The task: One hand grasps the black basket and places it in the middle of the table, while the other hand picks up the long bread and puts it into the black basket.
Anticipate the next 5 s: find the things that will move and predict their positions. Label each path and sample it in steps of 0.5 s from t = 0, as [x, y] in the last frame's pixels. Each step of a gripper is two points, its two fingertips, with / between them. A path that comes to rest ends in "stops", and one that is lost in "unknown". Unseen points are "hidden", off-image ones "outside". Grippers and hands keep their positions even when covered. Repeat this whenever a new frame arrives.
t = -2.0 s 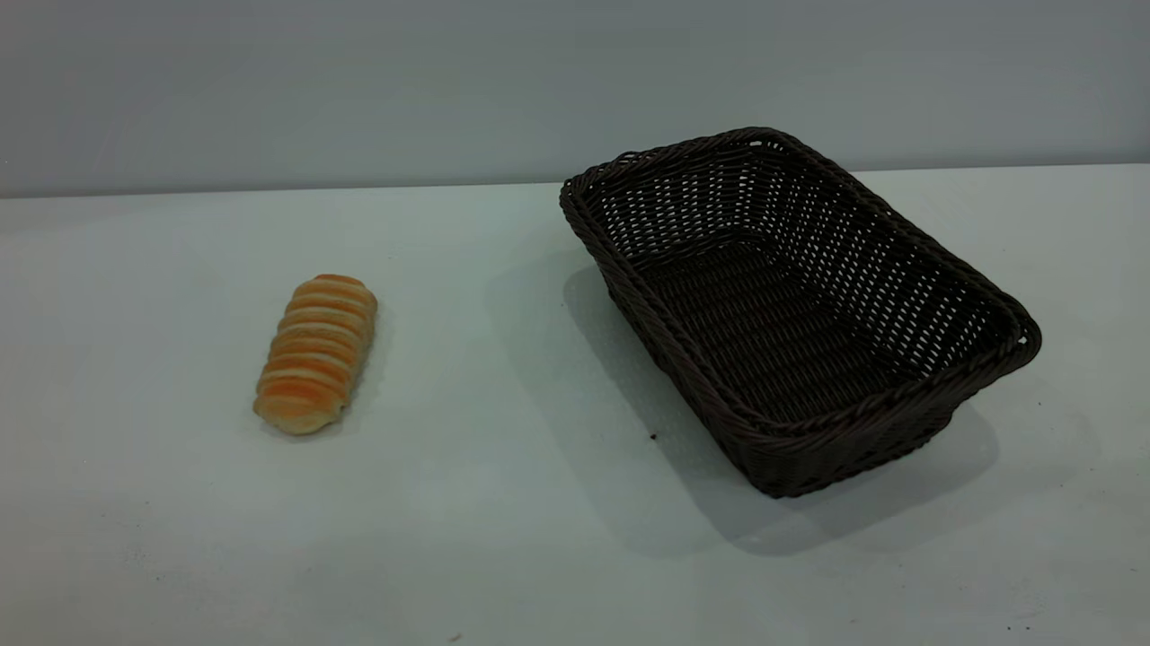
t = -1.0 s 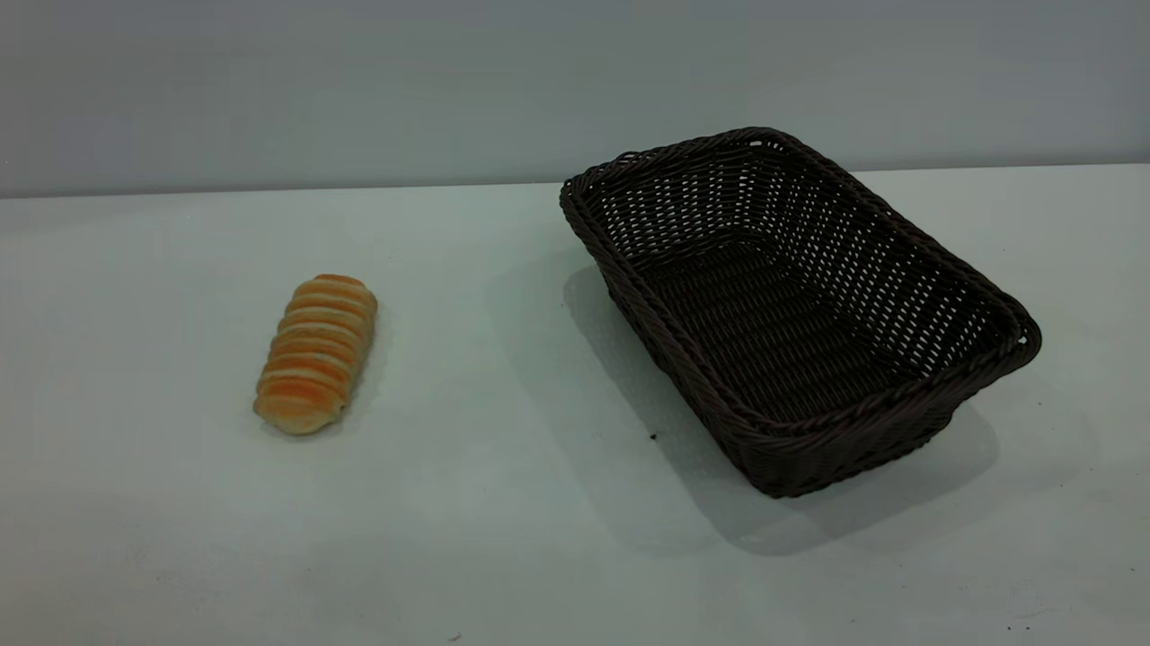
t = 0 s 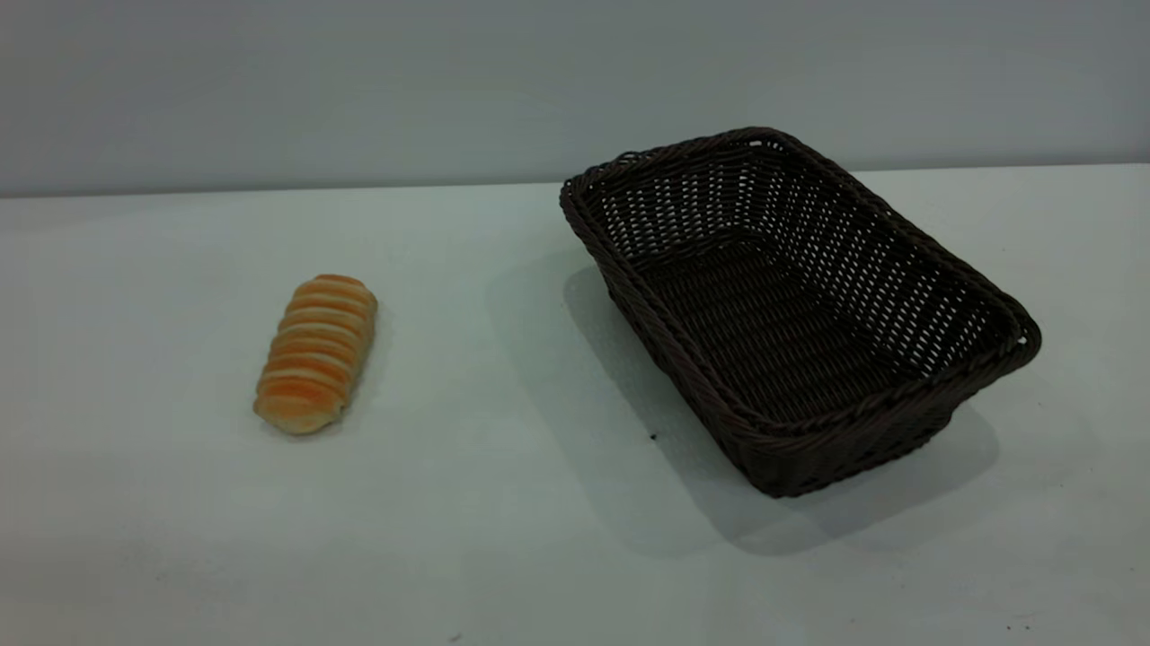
black wicker basket: [796, 312] [796, 312] [796, 312] [796, 312] [796, 312] [796, 312] [796, 312] [797, 314] [734, 340] [625, 413] [569, 432]
robot's right gripper: outside outside [1061, 295]/[1106, 273] [881, 405]/[960, 421] [851, 366]/[922, 409] [856, 390]/[921, 437] [870, 361]/[928, 415] [904, 399]/[957, 448] [912, 408]/[924, 416] [821, 396]/[834, 397] [775, 391]/[789, 395]

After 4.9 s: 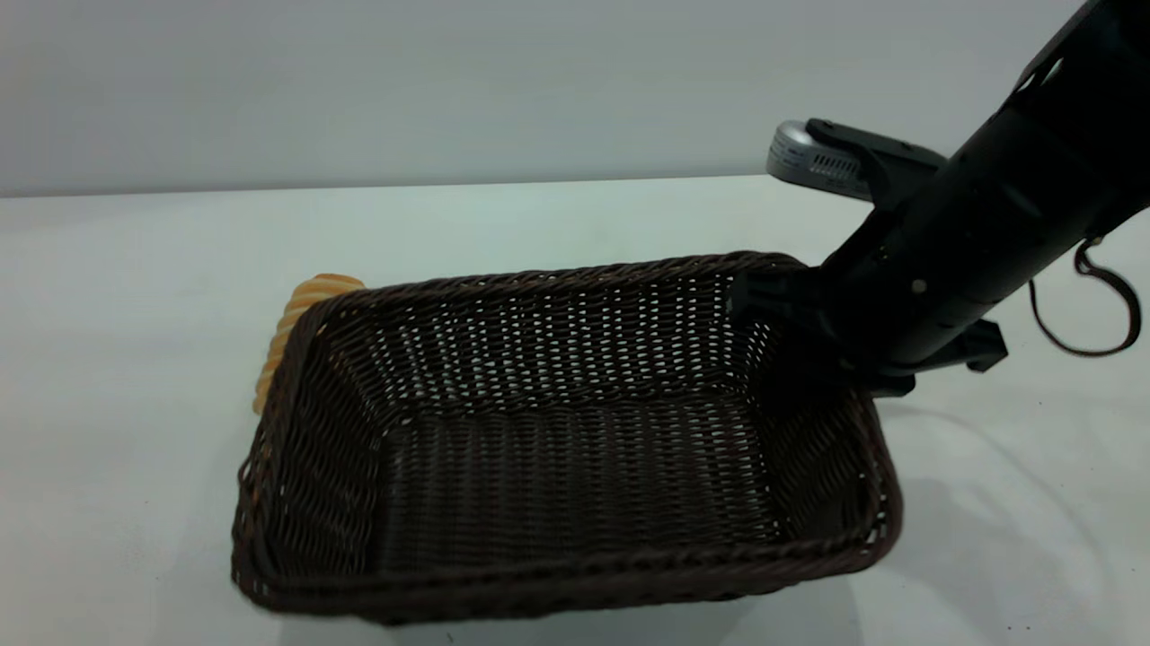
black wicker basket: [568, 436] [571, 420] [573, 407] stops
long ridged bread: [316, 353] [316, 353] [316, 353] [316, 353] [316, 353] [316, 353] [316, 353] [335, 324] [377, 257] [419, 189] [569, 345]
robot's left gripper: outside outside outside outside outside outside/[80, 207] [220, 247]/[282, 235] [302, 324]/[355, 309] [298, 153]/[304, 151] [437, 119]/[443, 119] [554, 169]/[585, 172]
robot's right gripper: [773, 395]/[785, 397] [780, 379]/[796, 383] [774, 331]/[833, 348] [875, 214]/[944, 231] outside outside outside outside outside outside outside

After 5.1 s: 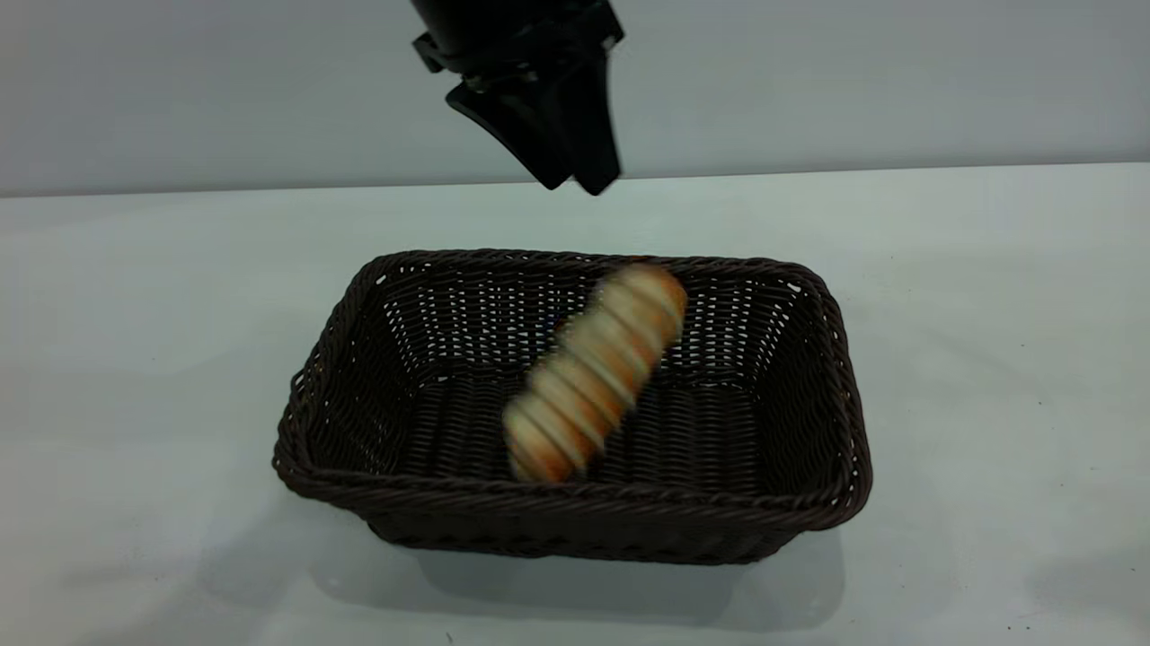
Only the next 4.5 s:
long ridged bread: [595, 375] [652, 416] stops
robot's left gripper: [561, 171]/[604, 175] outside outside outside outside outside outside outside outside outside

